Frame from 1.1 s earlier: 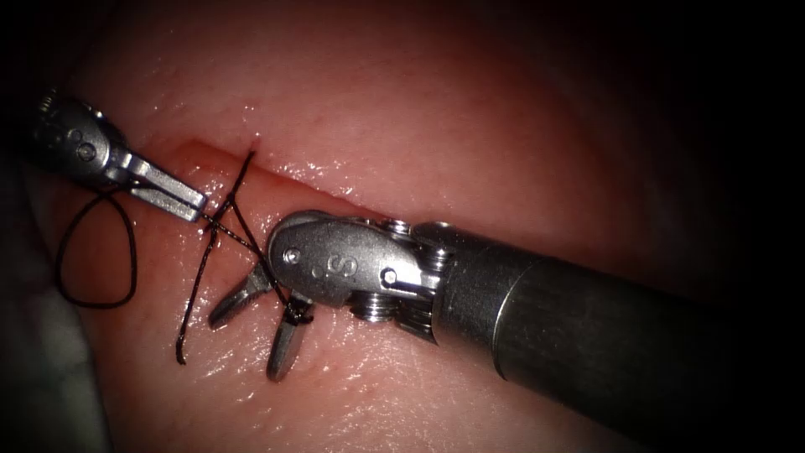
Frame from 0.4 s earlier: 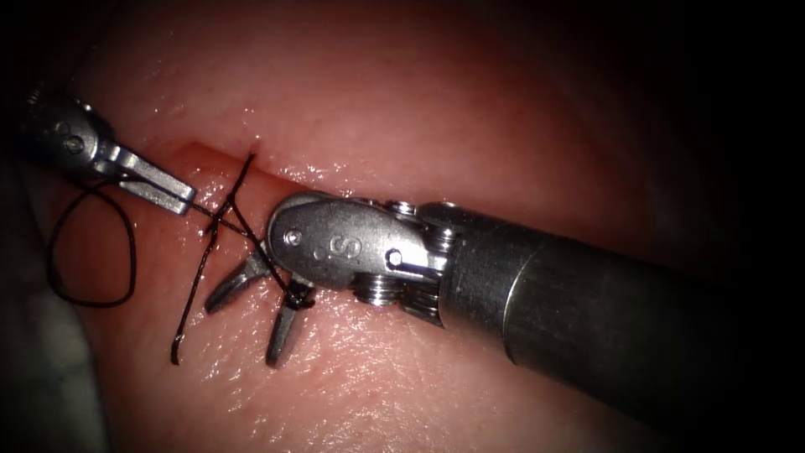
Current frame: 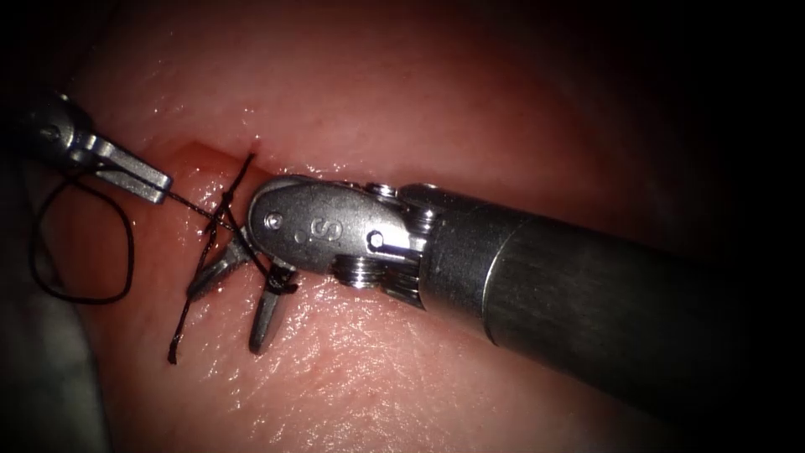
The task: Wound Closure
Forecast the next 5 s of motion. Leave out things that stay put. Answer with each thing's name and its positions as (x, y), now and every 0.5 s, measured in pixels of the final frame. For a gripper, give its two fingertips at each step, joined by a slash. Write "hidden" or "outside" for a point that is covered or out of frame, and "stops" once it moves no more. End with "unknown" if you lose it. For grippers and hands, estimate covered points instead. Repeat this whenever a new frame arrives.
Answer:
black suture thread: (167, 245) (146, 243) (136, 245) (133, 246) (132, 247) (132, 242) (126, 224) (130, 237) (133, 239) (136, 244) (140, 252)
left gripper: (171, 181)/(162, 200) (152, 178)/(142, 198) (131, 181)/(122, 201) (119, 186)/(110, 206) (111, 196)/(102, 216) (108, 212)/(99, 231) (96, 238)/(87, 258) (77, 298)/(67, 318) (42, 339)/(33, 358) (15, 372)/(6, 389) outside
right gripper: (190, 297)/(255, 351) (150, 297)/(217, 345) (133, 320)/(203, 361) (149, 332)/(205, 362) (177, 348)/(188, 352) (185, 320)/(198, 325) (187, 238)/(199, 244) (208, 221)/(219, 228) (233, 158)/(243, 165) (257, 103)/(264, 110) (272, 85)/(278, 94)

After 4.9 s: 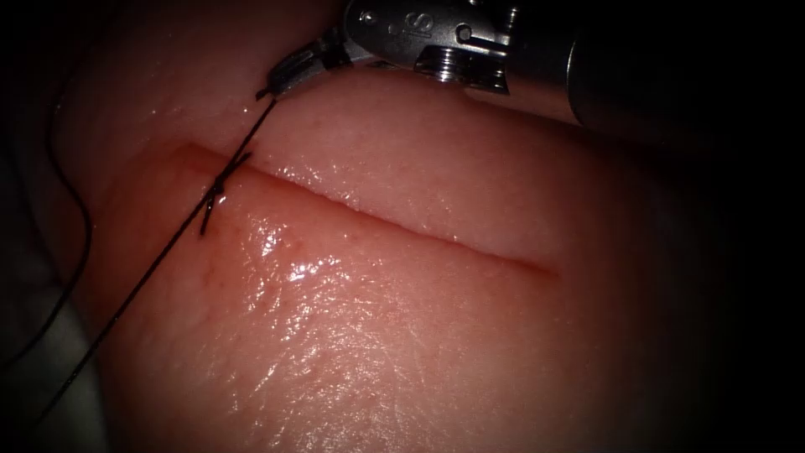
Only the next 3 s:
black suture thread: (138, 252) (147, 252) (156, 252) (155, 251) (154, 250) (150, 247) (146, 245)
right gripper: (268, 86)/(274, 94) (291, 83)/(296, 94) (313, 81)/(317, 93) (310, 99)/(325, 137) (306, 117)/(334, 181) (306, 127)/(325, 170) (307, 130)/(312, 141)

